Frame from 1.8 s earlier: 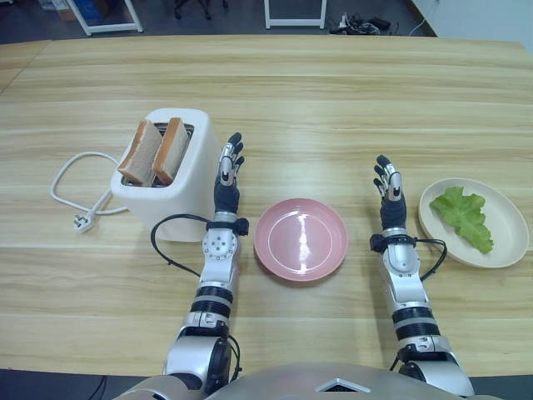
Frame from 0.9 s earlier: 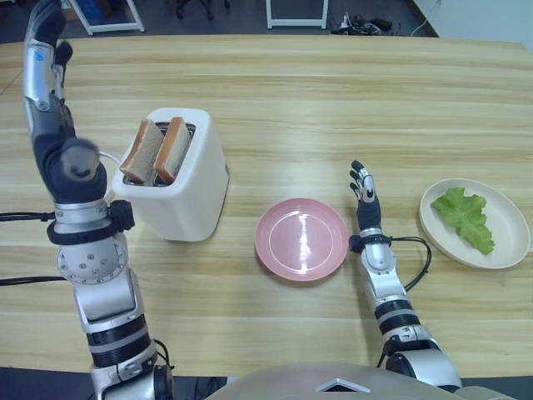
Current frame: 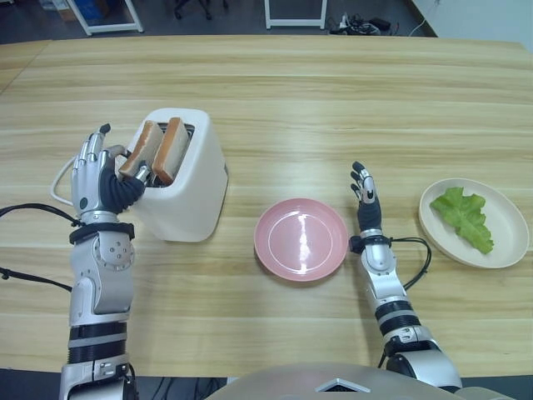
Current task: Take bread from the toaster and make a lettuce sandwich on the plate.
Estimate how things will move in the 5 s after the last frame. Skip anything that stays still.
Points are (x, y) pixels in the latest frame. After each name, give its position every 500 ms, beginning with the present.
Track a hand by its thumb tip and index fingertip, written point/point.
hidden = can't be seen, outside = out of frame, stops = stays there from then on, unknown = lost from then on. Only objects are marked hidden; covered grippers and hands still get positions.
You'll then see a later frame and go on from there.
bread slice: (142, 150) (71, 82) (213, 171) (301, 230) (305, 239) stops
green lettuce leaf: (463, 217) (463, 217) (463, 217) (463, 217) (463, 217) (463, 217) (478, 211) (462, 178) (378, 205) (310, 228) (306, 231)
left robot hand: (144, 166)/(127, 153) (51, 90)/(22, 81) (198, 162)/(182, 151) (288, 210)/(278, 190) (281, 203)/(271, 167) (259, 186)/(262, 150) (263, 188)/(268, 156) (263, 188)/(268, 158) (263, 186)/(268, 161) (264, 186)/(269, 163) (265, 187)/(262, 150)
right robot hand: (368, 180)/(356, 164) (369, 181)/(357, 167) (370, 182)/(358, 168) (373, 180)/(362, 166) (388, 174)/(395, 140) (436, 188)/(478, 138) (466, 224)/(481, 208) (462, 177)/(471, 163) (384, 212)/(388, 196) (319, 243)/(320, 226) (332, 244)/(329, 219)

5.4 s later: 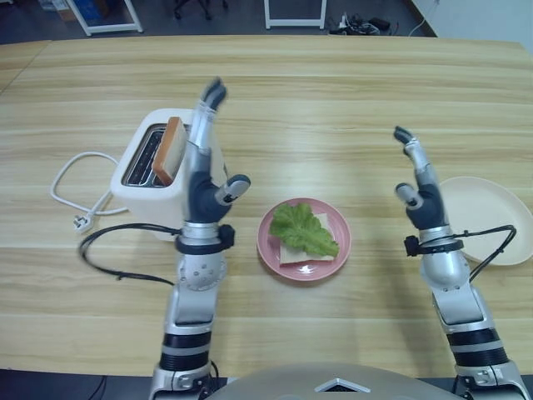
bread slice: (171, 151) (170, 149) (156, 110) (225, 145) (306, 215) (307, 227) (299, 222) (299, 225) (304, 229) (309, 229) (314, 230)
green lettuce leaf: (303, 230) (303, 230) (303, 230) (303, 230) (303, 230) (300, 229) (293, 227) (292, 226) (296, 227) (299, 227) (302, 227)
pink plate: (304, 239) (304, 239) (304, 239) (304, 239) (304, 239) (300, 239) (294, 235) (294, 233) (298, 235) (301, 235) (305, 236)
left robot hand: (247, 180)/(222, 84) (196, 164)/(164, 121) (144, 124)/(115, 112) (206, 145)/(184, 134) (292, 197)/(284, 185) (295, 208)/(288, 197) (288, 208)/(278, 195) (282, 202)/(263, 160) (271, 210)/(251, 159) (256, 232)/(244, 196) (241, 253)/(237, 233)
right robot hand: (400, 188)/(397, 131) (425, 176)/(415, 134) (423, 178)/(412, 141) (418, 182)/(409, 149) (387, 203)/(384, 161) (328, 254)/(327, 197) (299, 285)/(293, 231) (296, 283)/(292, 233) (313, 283)/(311, 242) (338, 281)/(337, 250) (363, 278)/(364, 259)

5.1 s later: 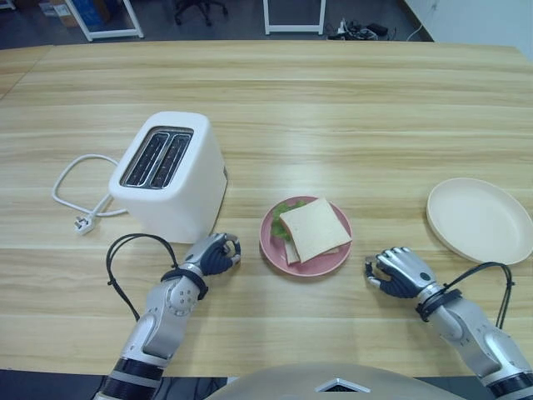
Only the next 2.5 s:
bread slice: (309, 237) (312, 200) (317, 170) stops
bread slice: (315, 230) (318, 196) (322, 165) (322, 160) stops
green lettuce leaf: (303, 227) (309, 191) (316, 161) (316, 156) stops
pink plate: (306, 236) (311, 199) (317, 169) (317, 164) stops
left robot hand: (238, 258)/(236, 240) (279, 236)/(277, 218) (301, 206)/(298, 186) (281, 182)/(281, 159) (225, 150)/(236, 131) (226, 148)/(238, 127)
right robot hand: (368, 277)/(369, 261) (331, 248)/(331, 234) (323, 221)/(320, 196) (353, 204)/(341, 171) (406, 165)/(390, 146) (396, 158)/(386, 133)

